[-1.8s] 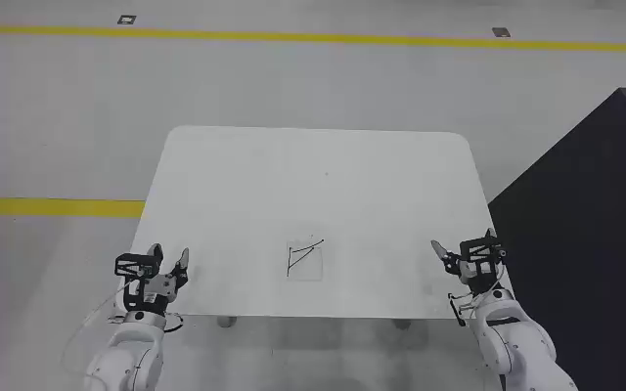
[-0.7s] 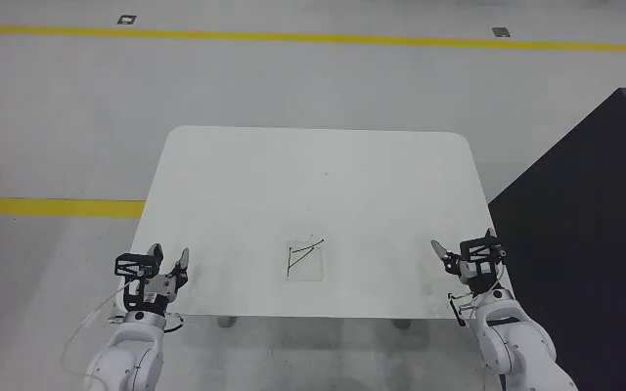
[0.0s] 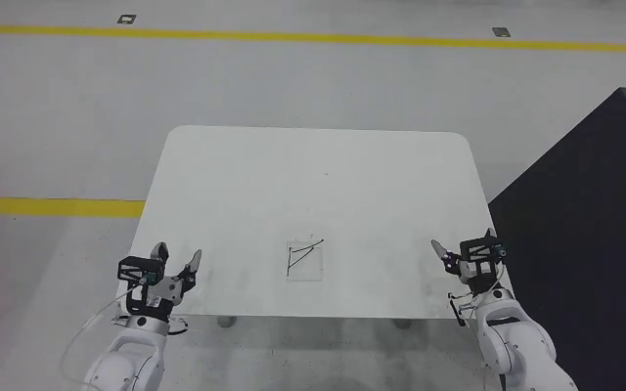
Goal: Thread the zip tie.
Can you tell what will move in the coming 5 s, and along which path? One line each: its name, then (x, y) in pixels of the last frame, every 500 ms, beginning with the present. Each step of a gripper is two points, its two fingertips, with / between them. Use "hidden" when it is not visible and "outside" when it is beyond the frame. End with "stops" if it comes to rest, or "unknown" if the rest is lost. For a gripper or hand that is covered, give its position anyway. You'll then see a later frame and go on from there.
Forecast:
robot's left gripper: (162, 245)/(203, 252) (188, 243)/(250, 275) stops
robot's right gripper: (430, 243)/(490, 232) (430, 243)/(490, 232) (430, 243)/(490, 232) (432, 225)/(498, 206) (370, 235)/(405, 174) (361, 241)/(392, 176) (309, 236)/(300, 168) (302, 263)/(281, 202) (313, 264)/(284, 208) (294, 277)/(278, 238) (291, 269)/(281, 244)

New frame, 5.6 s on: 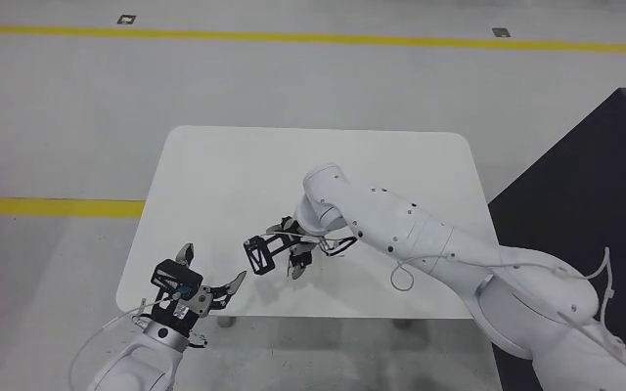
black zip tie: (301, 258) (301, 258) (301, 258) (301, 258) (301, 258) (301, 258) (299, 258) (297, 258) (291, 254) (267, 260) (268, 253)
robot's right gripper: (298, 280)/(275, 229) (312, 285)/(287, 231) (320, 274)/(307, 242) (312, 268)/(306, 251) (305, 271)/(300, 255) (302, 273)/(298, 257) (299, 265)/(298, 265) (292, 271)/(291, 271) (295, 254)/(294, 254) (273, 257)/(272, 256) (255, 264)/(254, 264)

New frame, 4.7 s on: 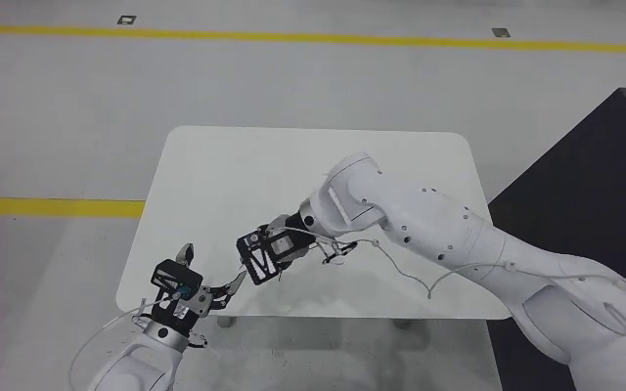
black zip tie: (257, 262) (275, 246) (268, 277) (318, 240) (336, 173) (311, 158) (300, 177) (289, 195) (270, 219) (276, 224) (285, 221)
robot's left gripper: (188, 243)/(250, 275) (188, 243)/(250, 274) (169, 233)/(233, 260) stops
robot's right gripper: (248, 264)/(247, 263) (264, 254)/(264, 253) (251, 287)/(251, 286) (317, 241)/(317, 239) (346, 160)/(345, 159) (314, 145)/(313, 145) (298, 167)/(297, 168) (293, 173)/(292, 174) (269, 203)/(268, 203) (278, 199)/(277, 200) (281, 204)/(281, 205)

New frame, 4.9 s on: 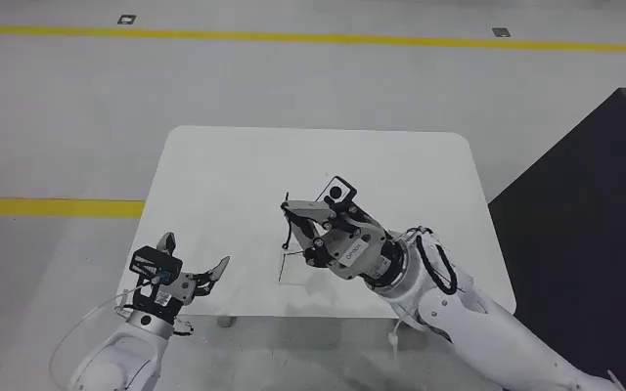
black zip tie: (289, 220) (271, 227) (343, 202) (414, 177) (428, 172) stops
robot's left gripper: (169, 233)/(233, 260) (169, 233)/(233, 260) (169, 233)/(233, 260) (169, 233)/(233, 260) (169, 233)/(233, 260) (256, 243)/(297, 296) (282, 255)/(311, 315) (300, 219)/(339, 271) (301, 215)/(336, 265) (300, 228)/(316, 251) (299, 241)/(312, 262)
robot's right gripper: (282, 203)/(282, 204) (268, 209)/(268, 210) (279, 206)/(279, 207) (410, 157)/(409, 158) (427, 155)/(426, 156) stops

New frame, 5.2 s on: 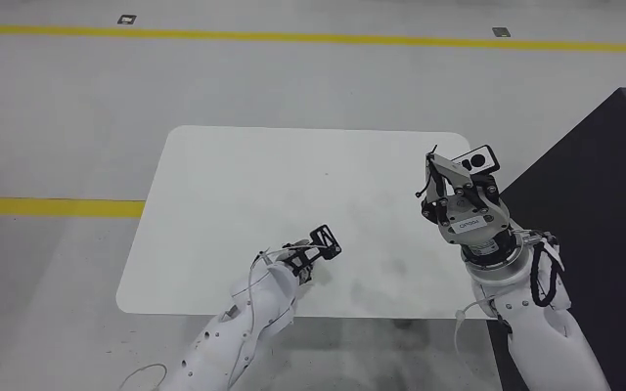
robot's left gripper: (301, 242)/(313, 262) (303, 241)/(312, 256) (304, 239)/(313, 253) (301, 246)/(307, 257) (304, 251)/(309, 261) (304, 246)/(310, 255) (304, 247)/(307, 252) (304, 244)/(308, 250) (304, 247)/(308, 252) (307, 248)/(307, 248) (313, 251)/(313, 252)

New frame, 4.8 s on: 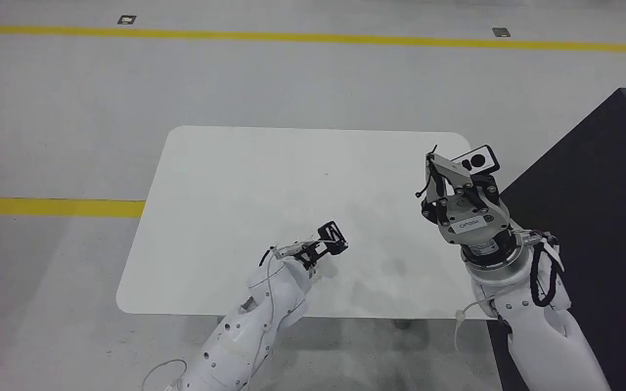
black zip tie: (428, 172) (428, 170) (429, 158) (423, 154) (392, 171) (374, 182) (366, 189) (337, 211) (328, 217) stops
black zip tie: hidden (302, 244) (293, 227) (289, 221) (300, 219) (307, 218) (306, 216) (304, 216) (303, 216) stops
robot's left gripper: (310, 250)/(310, 250) (306, 228)/(306, 229) (285, 215)/(286, 216) (288, 217)/(288, 218) (308, 213)/(309, 213) (309, 213)/(310, 213) (309, 213)/(309, 213) (306, 211)/(306, 211) (305, 211)/(306, 211) (302, 205)/(302, 206) (301, 207)/(302, 207)
robot's right gripper: (427, 155)/(426, 156) (427, 155)/(426, 156) (436, 138)/(435, 138) (432, 144)/(432, 144) (386, 176)/(385, 177) (377, 179)/(376, 179) (376, 179)/(376, 180) (340, 206)/(340, 207) (332, 211)/(332, 211) (328, 215)/(328, 215) (334, 211)/(334, 212)

